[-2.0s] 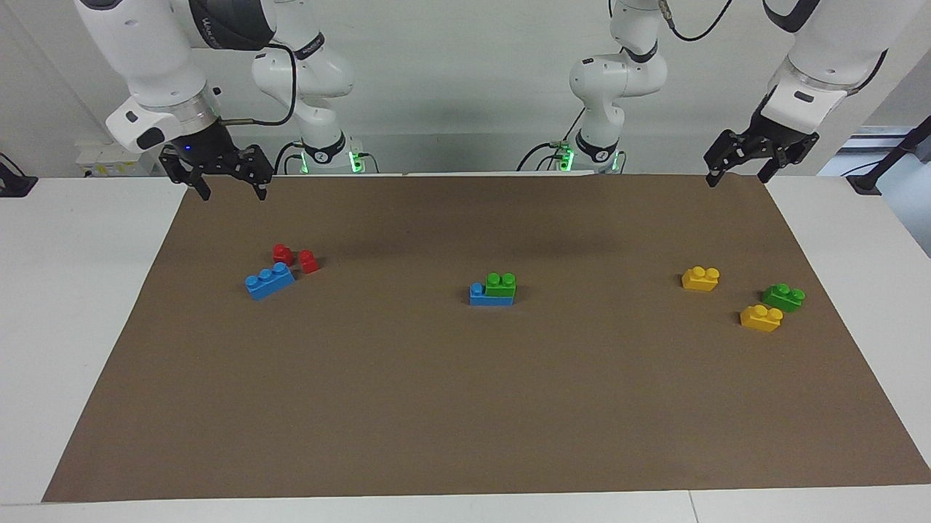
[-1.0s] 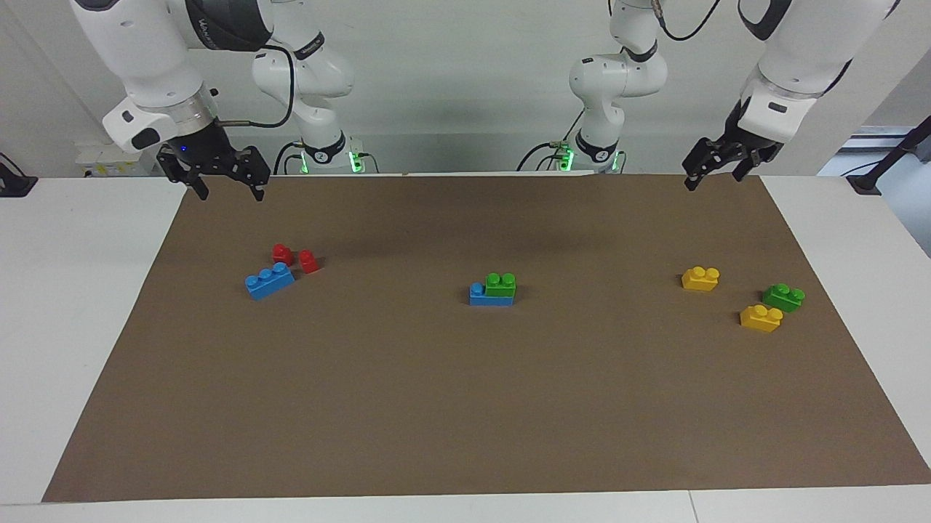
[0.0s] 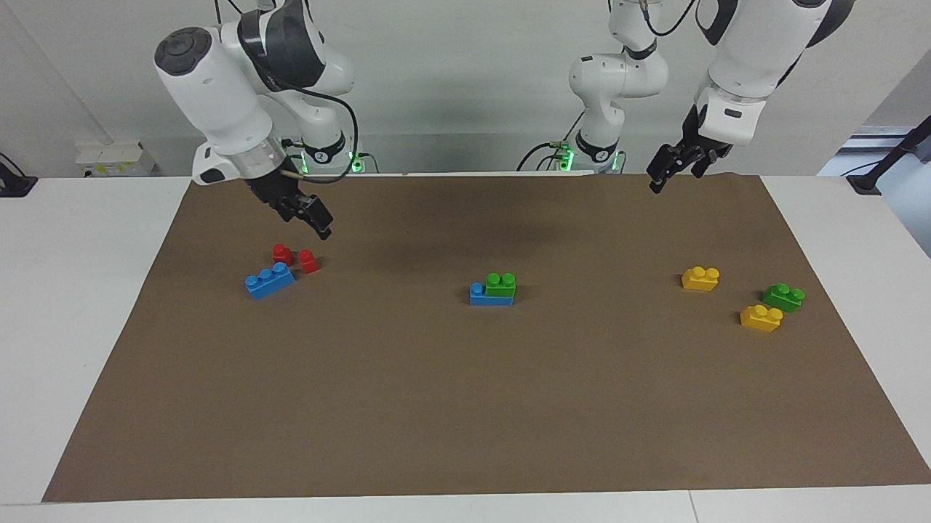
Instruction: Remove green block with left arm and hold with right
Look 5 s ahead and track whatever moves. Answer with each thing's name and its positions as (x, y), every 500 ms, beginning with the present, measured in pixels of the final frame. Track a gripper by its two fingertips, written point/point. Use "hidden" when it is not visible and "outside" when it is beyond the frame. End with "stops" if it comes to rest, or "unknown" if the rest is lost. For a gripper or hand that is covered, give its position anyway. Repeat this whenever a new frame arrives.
robot's left gripper: (658, 189)/(696, 175) (613, 205)/(636, 181) (567, 226)/(569, 197) (531, 267)/(526, 235) (516, 283)/(508, 251) (510, 298)/(502, 266) (508, 300)/(499, 267) (509, 301)/(501, 268) (510, 301)/(501, 269) (509, 302)/(501, 270) (506, 296)/(503, 283)
robot's right gripper: (290, 219)/(325, 235) (371, 237)/(382, 269) (420, 249)/(426, 280) (444, 254)/(447, 286) (457, 263)/(460, 294) (465, 268)/(469, 299) (475, 276)/(477, 307) (475, 279)/(478, 308) (477, 288)/(479, 305) stops

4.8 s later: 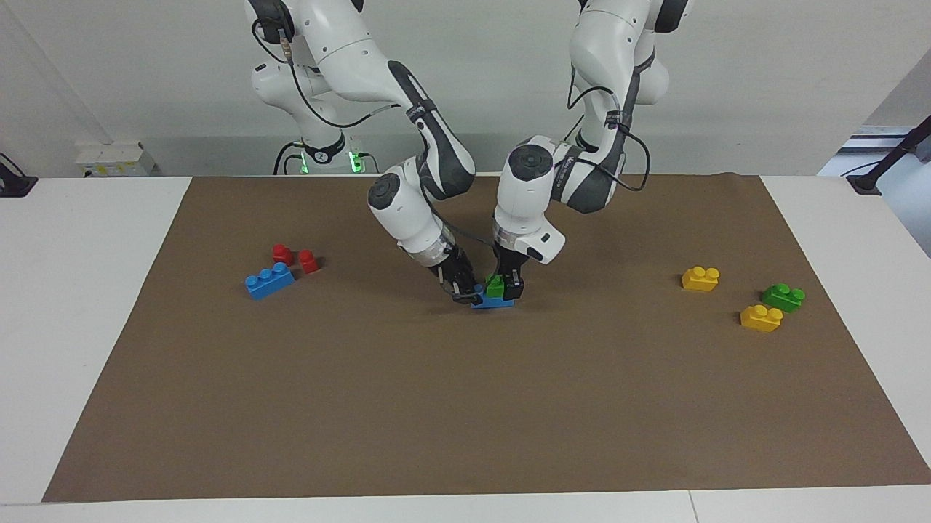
green block: (500, 288) (501, 287) (535, 250) (629, 228) (676, 269) (698, 311) (697, 332) stops
long blue block: (492, 298) (492, 299) (485, 297) (381, 291) (325, 298) (300, 304) stops
robot's left gripper: (508, 299)/(503, 278) (506, 294)/(503, 282) (543, 258)/(540, 245) (638, 236)/(639, 224) (697, 265)/(699, 254) (711, 323)/(713, 311) (702, 342)/(705, 331) (701, 352)/(714, 324) (716, 314)/(744, 293) (720, 236)/(766, 227) (705, 195)/(751, 191)
robot's right gripper: (478, 292)/(479, 303) (477, 293)/(478, 304) (474, 294)/(475, 305) (365, 292)/(368, 304) (285, 297)/(286, 308) (283, 304)/(285, 315) (282, 292)/(286, 320) (292, 258)/(310, 283) (250, 203)/(292, 210) (215, 190)/(265, 193) (207, 194)/(258, 196)

